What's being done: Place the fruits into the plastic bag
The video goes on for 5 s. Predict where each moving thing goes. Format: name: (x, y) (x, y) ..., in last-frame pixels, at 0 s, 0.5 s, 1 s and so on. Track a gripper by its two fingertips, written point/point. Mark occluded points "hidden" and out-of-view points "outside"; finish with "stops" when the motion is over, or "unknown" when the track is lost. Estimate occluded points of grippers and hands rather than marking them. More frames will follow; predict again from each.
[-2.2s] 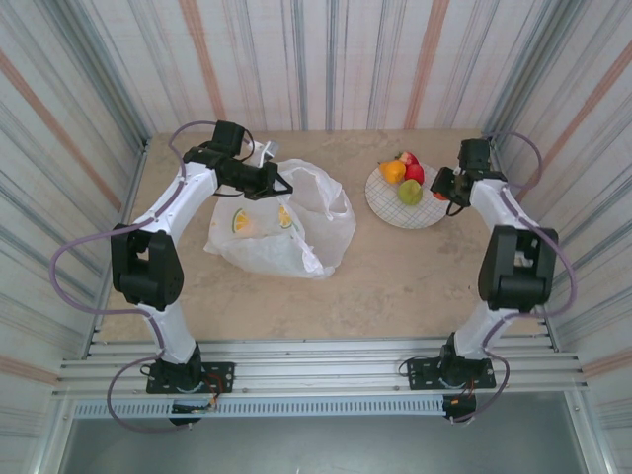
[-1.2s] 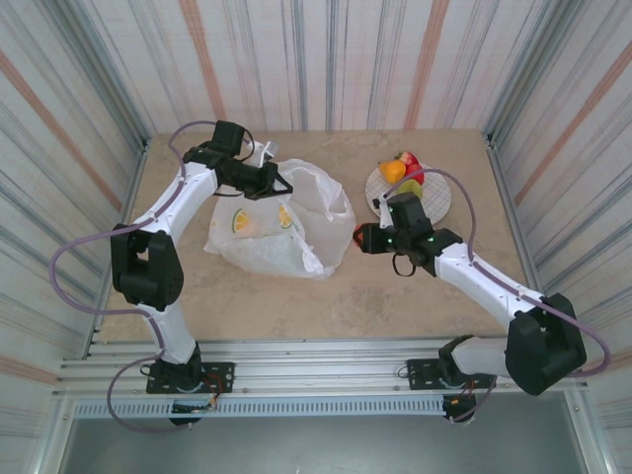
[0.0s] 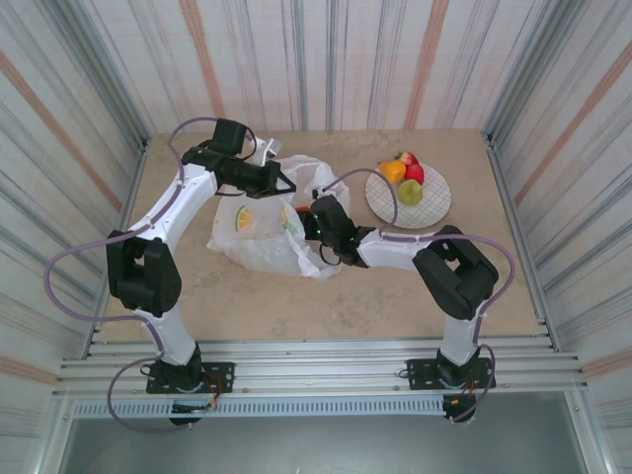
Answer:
white plastic bag: (282, 218) (282, 219) (282, 219) (283, 220) (285, 220) (285, 220) (287, 218) (295, 208) (296, 210) (289, 209) (300, 217)
small orange tangerine: (303, 213) hidden hidden hidden hidden hidden hidden hidden hidden hidden (267, 222)
robot's left gripper: (295, 189)/(295, 189) (295, 189)/(295, 189) (295, 189)/(295, 189) (294, 189)/(294, 189) (294, 189)/(294, 189) (294, 189)/(294, 189) (290, 188)/(290, 188) (260, 174)/(260, 174) (278, 175)/(278, 175) (272, 177)/(272, 177) (287, 194)/(287, 194)
robot's right gripper: (293, 217)/(309, 218) (272, 222)/(292, 226) (282, 226)/(302, 229) (311, 243)/(330, 241) (346, 241)/(366, 241) (342, 241)/(354, 244) (342, 237)/(342, 237) (330, 212)/(330, 212) (333, 224)/(333, 224) (321, 225)/(321, 225) (347, 226)/(365, 229)

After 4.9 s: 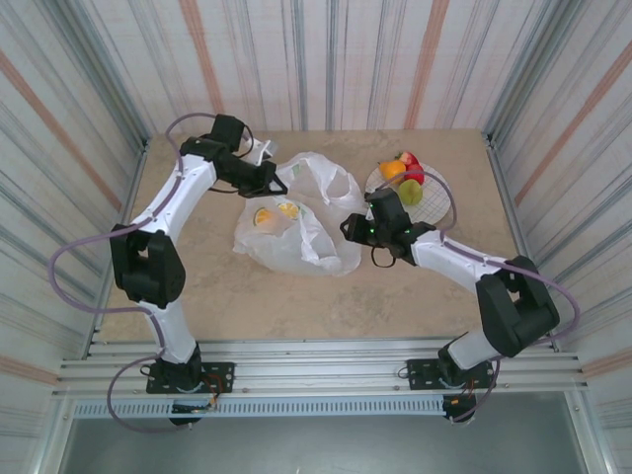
green pear: (410, 193) (410, 193) (410, 193) (410, 193) (408, 194) (412, 195) hidden (353, 225) (334, 224) hidden hidden
robot's right gripper: (342, 227)/(356, 230) (389, 205)/(420, 211) (398, 183)/(430, 188) (395, 189)/(426, 188) (397, 194)/(420, 192) (401, 195)/(422, 194) (380, 213)/(401, 213) (337, 235)/(355, 229) (311, 220)/(330, 218) (301, 206)/(322, 210) (287, 206)/(311, 211)

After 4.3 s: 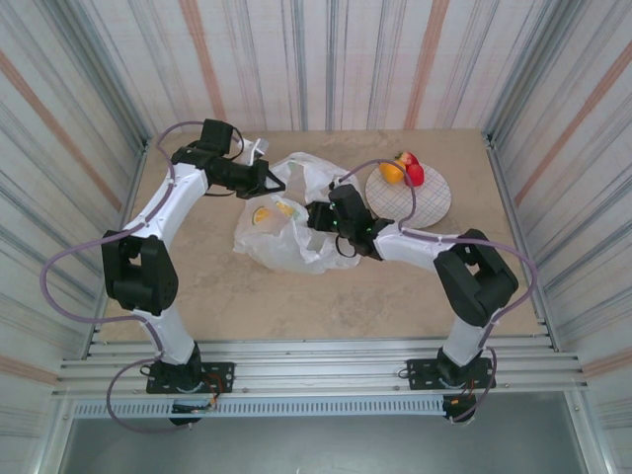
robot's right gripper: (307, 209)/(327, 211) (289, 205)/(313, 210) (294, 211)/(319, 214) (324, 224)/(349, 224) (355, 223)/(380, 222) (399, 185)/(428, 194) (397, 173)/(425, 179) (387, 171)/(416, 169) (381, 167)/(409, 162) (377, 166)/(402, 159) (378, 172)/(401, 163)

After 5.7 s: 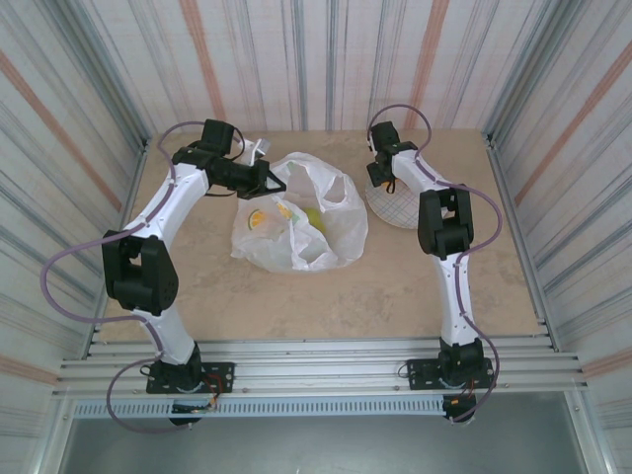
yellow-orange pear: (388, 176) hidden (376, 213) (347, 238) (318, 222) (305, 214) (294, 207) stops
robot's right gripper: (378, 178)/(397, 170) (377, 175)/(398, 171) (368, 225)/(389, 225) (342, 247)/(361, 240) (312, 226)/(330, 216) (288, 210)/(308, 204) (281, 209)/(306, 202) (288, 209)/(315, 201) (310, 225)/(335, 216) (335, 229)/(357, 218) (385, 187)/(417, 186)

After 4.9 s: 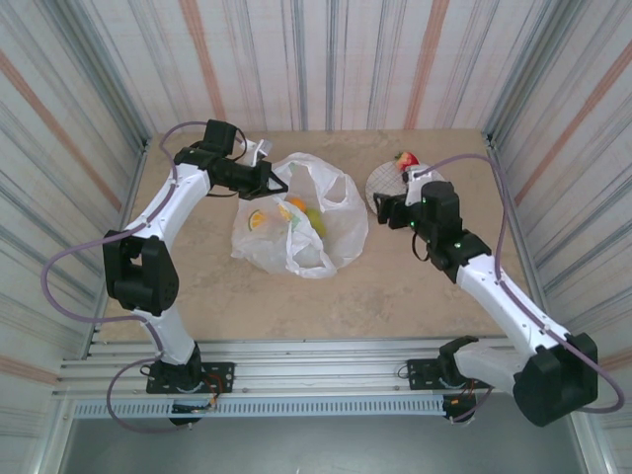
red apple: (414, 175) hidden (414, 175) (414, 175) (414, 177) (415, 187) (387, 183) (364, 225) (343, 245) (321, 233) (299, 218)
robot's left gripper: (286, 189)/(287, 189) (287, 190)/(287, 190) (295, 196)/(295, 196) (310, 206)/(310, 206) (311, 207)/(311, 207) (311, 206)/(311, 206) (292, 199)/(292, 199) (278, 190)/(279, 190) (275, 184)/(275, 184) (276, 186)/(276, 186) (279, 191)/(279, 191)
robot's right gripper: (375, 196)/(405, 192) (406, 173)/(440, 178) (404, 176)/(435, 176) (402, 177)/(427, 174) (404, 173)/(421, 170) (407, 182)/(423, 181) (382, 174)/(398, 174) (346, 219)/(359, 213) (336, 241)/(349, 235) (312, 227)/(326, 224) (290, 211)/(303, 209)

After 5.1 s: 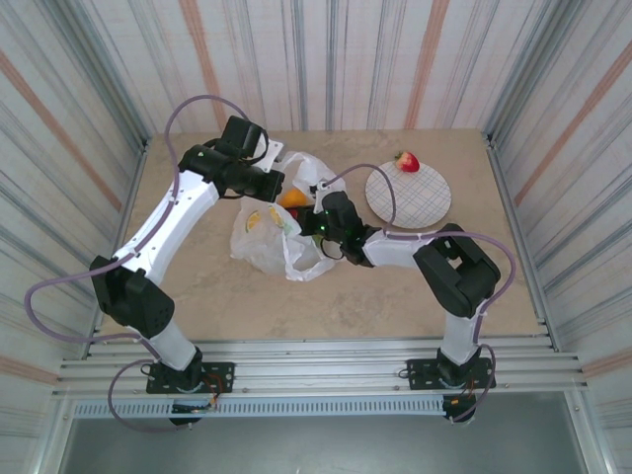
robot's right gripper: (286, 211)/(298, 210) (275, 224)/(291, 221) (281, 221)/(299, 217) (317, 224)/(335, 220) (354, 221)/(375, 212) (393, 178)/(425, 176) (397, 173)/(425, 164) (396, 167)/(418, 156) (394, 166)/(412, 155) (396, 166)/(411, 156) (388, 181)/(406, 174)

